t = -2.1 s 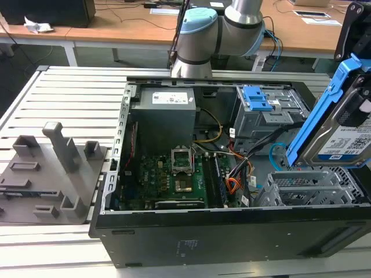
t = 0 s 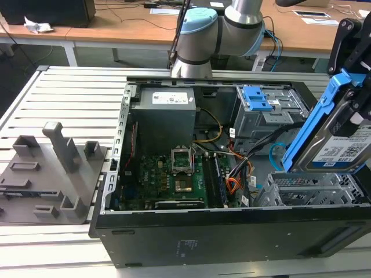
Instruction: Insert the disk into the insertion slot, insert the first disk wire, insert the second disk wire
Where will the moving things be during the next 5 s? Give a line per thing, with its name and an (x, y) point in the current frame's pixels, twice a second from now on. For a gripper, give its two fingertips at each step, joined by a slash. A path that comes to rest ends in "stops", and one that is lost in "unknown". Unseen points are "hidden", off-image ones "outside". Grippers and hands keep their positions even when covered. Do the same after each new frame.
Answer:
hard disk in blue caddy: (344, 127) (343, 131) (341, 134) (339, 137) (338, 138) (337, 140) (336, 141) (334, 143) (332, 146) (331, 148) (330, 149)
gripper: (327, 115)/(338, 130) (325, 118)/(336, 133) (323, 120)/(334, 136) (321, 124)/(331, 140) (320, 126)/(330, 141) (319, 127)/(329, 142) (318, 128)/(328, 143) (317, 130)/(327, 145) (315, 133)/(324, 148) (313, 135)/(322, 151) (313, 135)/(322, 150)

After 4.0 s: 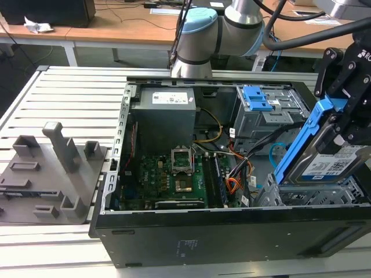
hard disk in blue caddy: (332, 146) (331, 148) (330, 149) (329, 149) (329, 149) (328, 148) (326, 151) (322, 156) (319, 159) (318, 162) (307, 179)
gripper: (315, 133)/(324, 148) (313, 135)/(322, 151) (313, 135)/(322, 150) (315, 132)/(323, 147) (313, 133)/(322, 148) (312, 134)/(321, 148) (310, 137)/(318, 152) (306, 142)/(314, 157) (304, 147)/(311, 161) (302, 149)/(309, 163) (302, 149)/(309, 163)

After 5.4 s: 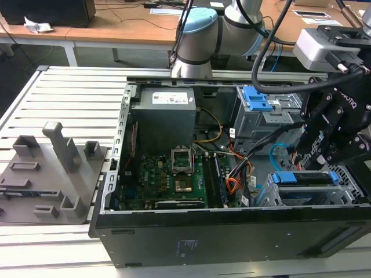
gripper: (302, 149)/(309, 164) (301, 149)/(309, 164) (305, 156)/(305, 157) (305, 156)/(305, 157) (307, 156)/(307, 157) (317, 149)/(317, 150) (314, 139)/(314, 139) (310, 136)/(310, 136) (307, 139)/(307, 139) (306, 138)/(307, 140) (303, 138)/(307, 144)

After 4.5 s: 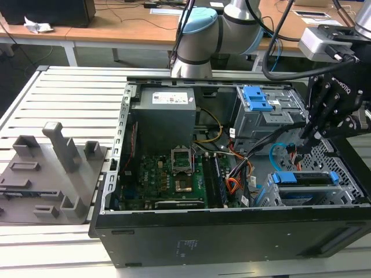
red and orange power cable: (298, 157) (298, 157) (298, 157) (297, 158) (297, 158) (297, 158) (298, 158) (302, 161) (304, 163) stops
gripper: (306, 138)/(307, 140) (303, 138)/(307, 144) (301, 144)/(304, 150) (301, 147)/(304, 153) (301, 147)/(304, 153) (302, 149)/(303, 151) (305, 149)/(307, 151) (311, 153)/(313, 156) (315, 160)/(317, 163) (317, 164)/(319, 167) (317, 165)/(319, 168)

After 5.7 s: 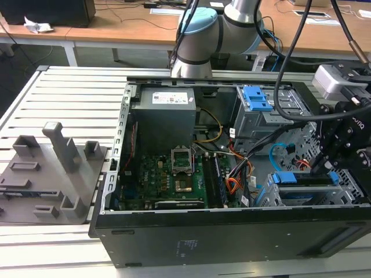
gripper: (316, 166)/(318, 169) (317, 167)/(318, 170) (317, 168)/(319, 171) (317, 169)/(319, 172) (317, 169)/(318, 172) (317, 166)/(321, 172) (326, 155)/(330, 161) (332, 152)/(332, 153) (322, 153)/(322, 153) (318, 153)/(318, 153) (318, 153)/(318, 153)

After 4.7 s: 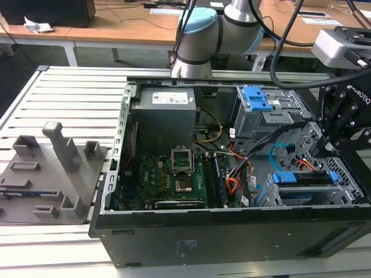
gripper: (318, 153)/(318, 153) (318, 153)/(318, 153) (314, 148)/(320, 158) (307, 136)/(313, 145) (305, 134)/(312, 142) (305, 135)/(312, 144) (293, 136)/(301, 145) (286, 139)/(293, 148) (283, 144)/(289, 152) (282, 145)/(289, 154) (284, 148)/(286, 151)

